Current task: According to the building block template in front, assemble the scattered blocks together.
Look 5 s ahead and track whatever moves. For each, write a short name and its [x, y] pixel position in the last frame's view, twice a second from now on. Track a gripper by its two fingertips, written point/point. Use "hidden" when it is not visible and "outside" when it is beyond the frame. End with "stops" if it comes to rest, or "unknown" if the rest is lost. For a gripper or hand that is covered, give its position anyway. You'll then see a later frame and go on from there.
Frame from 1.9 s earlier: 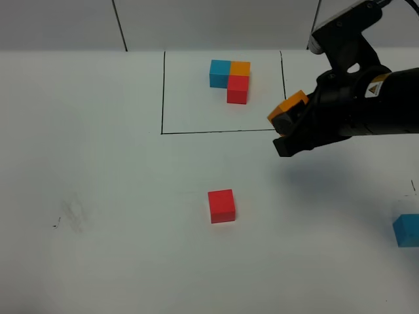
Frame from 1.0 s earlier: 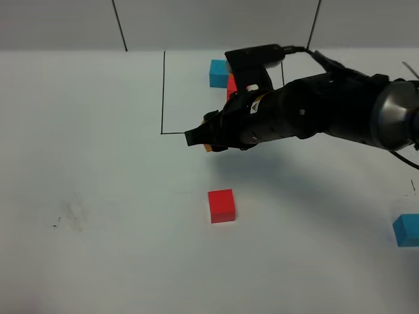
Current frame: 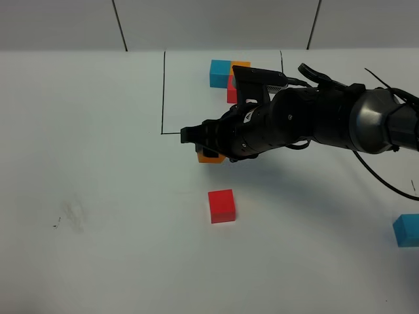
orange block: [211, 147] [217, 152] [228, 158] [213, 163] [210, 176] [223, 178] [228, 181] [215, 185] [215, 186] stops
black robot gripper: [199, 145]/[224, 150] [205, 151]/[231, 155] [215, 159]/[242, 162] [200, 166]/[228, 167] [196, 179]/[225, 179] [208, 182]/[237, 182] [213, 184]/[242, 184] [204, 188]/[234, 188] [200, 189]/[231, 189] [201, 190]/[232, 190] [202, 192]/[233, 191]

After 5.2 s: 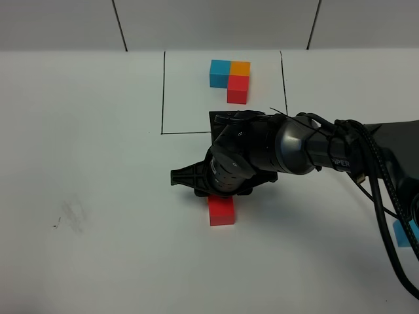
black robot gripper: [203, 192]/[234, 191] [203, 192]/[234, 191] [203, 192]/[234, 191] [203, 193]/[234, 191] [200, 195]/[243, 191] [192, 197]/[255, 190] [188, 197]/[253, 190] [188, 190]/[252, 182] [190, 175]/[254, 164] [236, 159]/[296, 144] [310, 167]/[369, 154]

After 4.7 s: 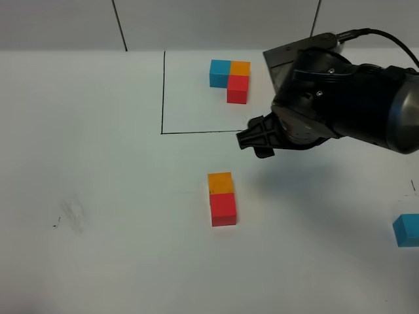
blue block: [410, 230] [410, 230] [410, 230] [410, 230] [410, 230] [410, 230] [409, 230] [404, 223] hidden hidden [294, 172]
black robot gripper: [264, 156]/[322, 139] [345, 177]/[402, 166] [386, 211]/[414, 202] [399, 233]/[418, 221] [396, 241]/[418, 228] [388, 242]/[418, 230] [395, 238]/[418, 230] [390, 232]/[418, 221] [366, 197]/[392, 178] [316, 179]/[329, 154] [290, 193]/[293, 161]

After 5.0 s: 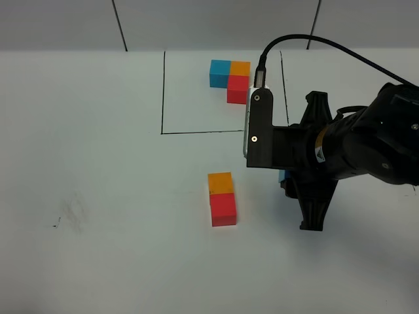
blue block: [294, 172] [230, 152] [172, 173] [166, 190] [170, 194] hidden hidden hidden hidden hidden hidden
black robot gripper: [290, 193]/[293, 161] [231, 172]/[230, 140] [172, 190]/[170, 160] [168, 207]/[164, 178] [170, 214]/[167, 183] [174, 215]/[171, 183] [179, 214]/[176, 182] [184, 212]/[182, 180] [189, 210]/[190, 178] [193, 208]/[196, 177] [195, 205]/[201, 175]

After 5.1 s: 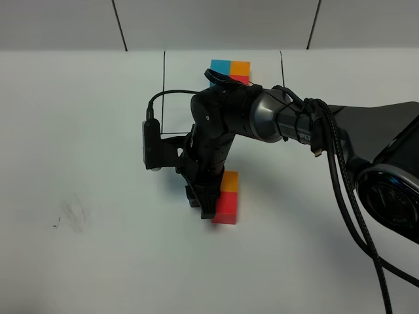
black robot gripper: [196, 205]/[202, 174] [195, 203]/[204, 173] [194, 201]/[206, 172] [195, 200]/[208, 171] [197, 200]/[209, 171] [198, 199]/[210, 170] [198, 199]/[211, 169] [200, 199]/[213, 169] stops

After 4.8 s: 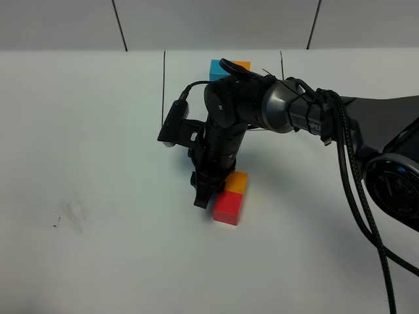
black robot gripper: [202, 199]/[215, 169] [202, 200]/[216, 167] [199, 204]/[218, 159] [190, 196]/[211, 144] [188, 159]/[207, 114] [207, 126]/[219, 98] [279, 118]/[287, 100] [354, 118]/[363, 103] outside outside outside

